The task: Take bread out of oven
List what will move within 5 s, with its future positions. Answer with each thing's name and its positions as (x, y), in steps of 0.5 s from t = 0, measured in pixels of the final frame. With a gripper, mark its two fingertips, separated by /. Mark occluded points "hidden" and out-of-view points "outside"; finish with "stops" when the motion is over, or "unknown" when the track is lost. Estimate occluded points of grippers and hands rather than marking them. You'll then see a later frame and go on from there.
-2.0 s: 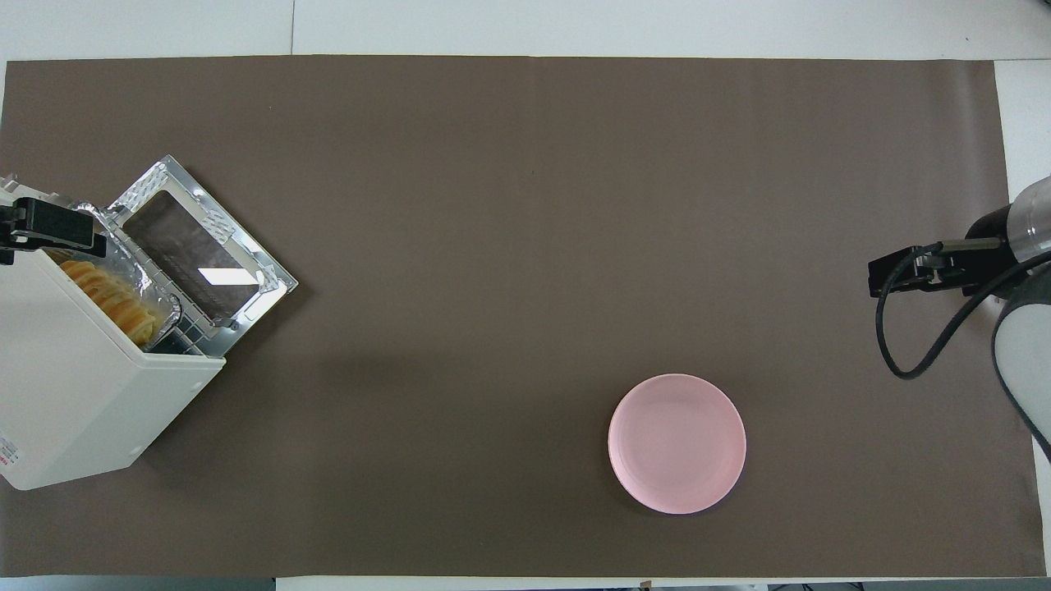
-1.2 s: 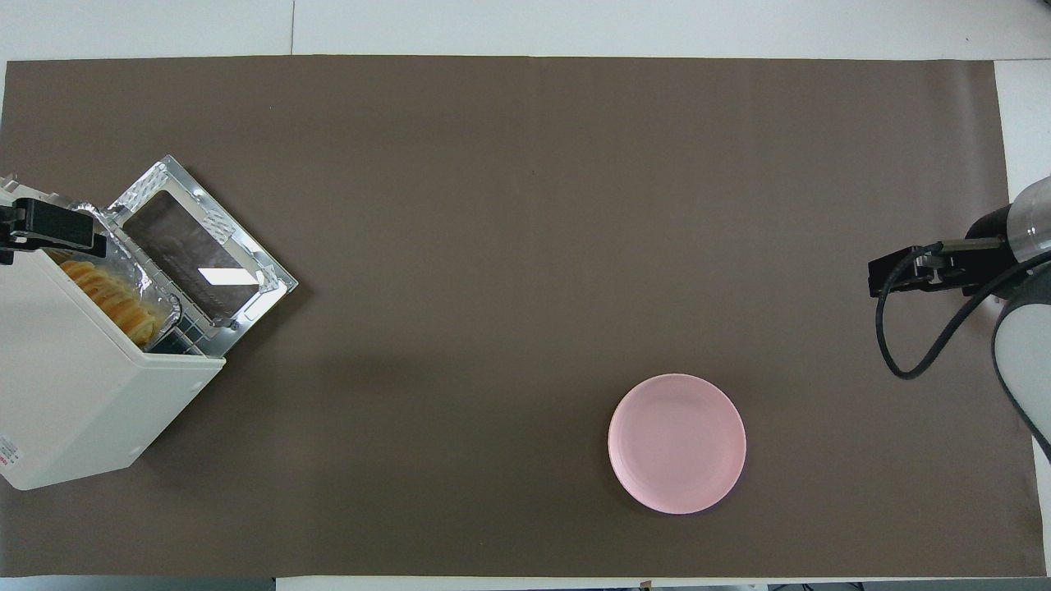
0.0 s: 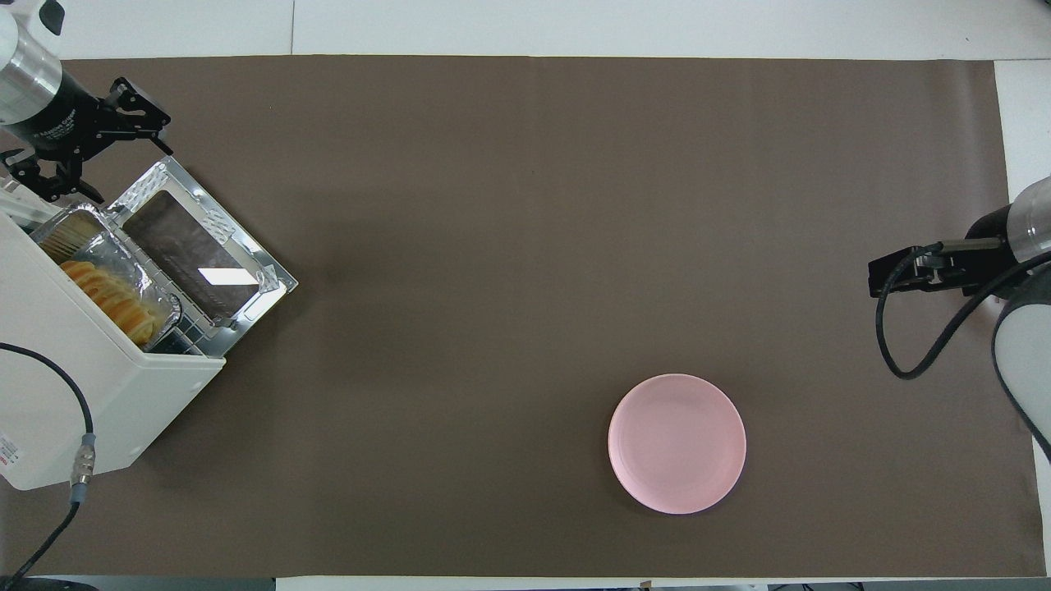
foil tray: (103, 282) (103, 282) (103, 282) (103, 282) (117, 275) (144, 225) (292, 207) (435, 265) (478, 300) (493, 311) (494, 312)
golden bread roll: (108, 302) (108, 302) (108, 302) (108, 302) (119, 295) (150, 236) (273, 210) hidden hidden hidden hidden
robot's left gripper: (157, 148)/(93, 192) (155, 174)/(100, 221) (172, 206)/(118, 248) (178, 223)/(125, 265) (177, 254)/(155, 270) (191, 210)/(190, 210) (358, 206)/(357, 206) (480, 278)/(479, 278) (520, 317)/(519, 317) (537, 317)/(525, 317) (494, 242)/(424, 257)
robot's right gripper: (965, 285)/(877, 286) (965, 285)/(877, 286) (965, 285)/(877, 286) (965, 285)/(877, 286) (965, 285)/(877, 286) (965, 285)/(877, 286) (965, 285)/(877, 286) (965, 285)/(877, 286) (965, 285)/(877, 286) (955, 280)/(869, 286) (829, 265)/(754, 281)

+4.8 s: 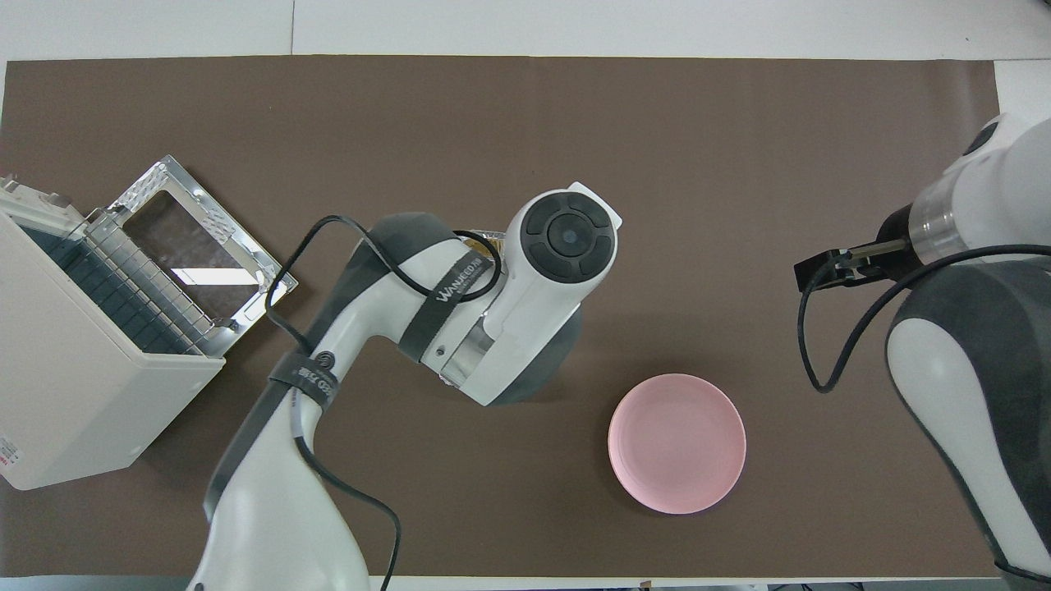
foil tray: (494, 312) (494, 312) (494, 312) (498, 313) (516, 302) (600, 259) (670, 255) (680, 261) stops
golden bread roll: hidden hidden (484, 315) (488, 316) (507, 306) (590, 266) (653, 263) (663, 268) (663, 268) (664, 268) (679, 275)
robot's left gripper: (551, 278)/(495, 283) (286, 195)/(205, 228) (136, 247)/(46, 281) (92, 288)/outside (94, 286)/outside (102, 290)/(8, 315) (95, 292)/outside stops
robot's right gripper: (886, 269)/(805, 282) (710, 281)/(642, 291) (596, 315)/(534, 307) (572, 326)/(527, 314) (545, 325)/(544, 324) (647, 265)/(646, 265) (719, 269)/(717, 269) (737, 237)/(690, 234) (705, 255)/(650, 251) (677, 259)/(654, 257) (681, 258)/(675, 258)

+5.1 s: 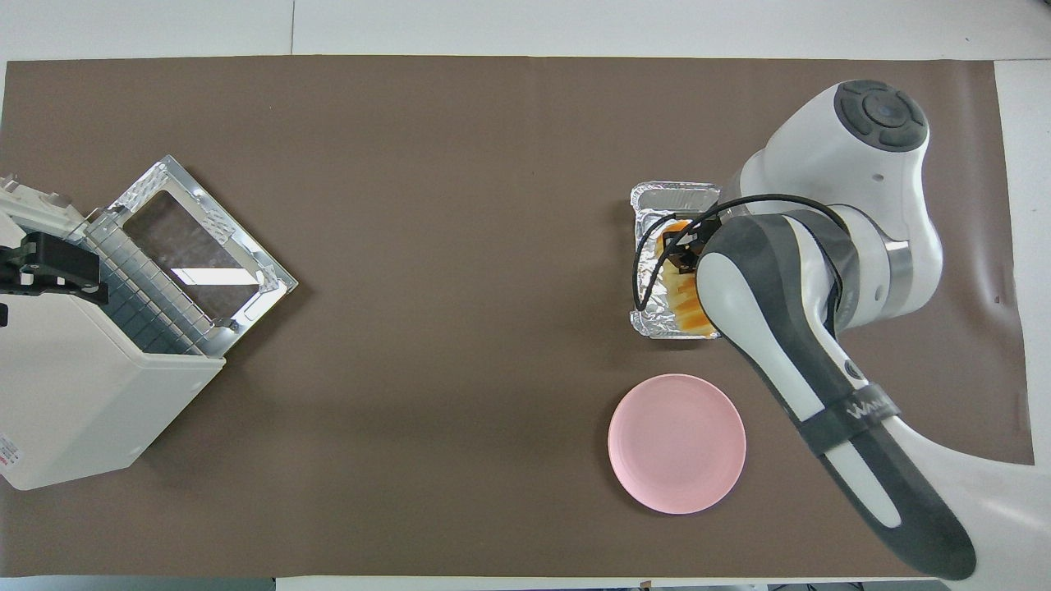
golden bread roll: (686, 279) (683, 409) (678, 437) stops
robot's right gripper: (692, 271)/(686, 270) (689, 390)/(682, 389) (682, 432)/(676, 432) (683, 430)/(675, 430) (710, 416)/(655, 411) (786, 338)/(714, 337) (901, 244)/(819, 262) (928, 254)/(844, 267) (946, 238)/(860, 248) (965, 248)/(877, 256) (984, 250)/(895, 255)

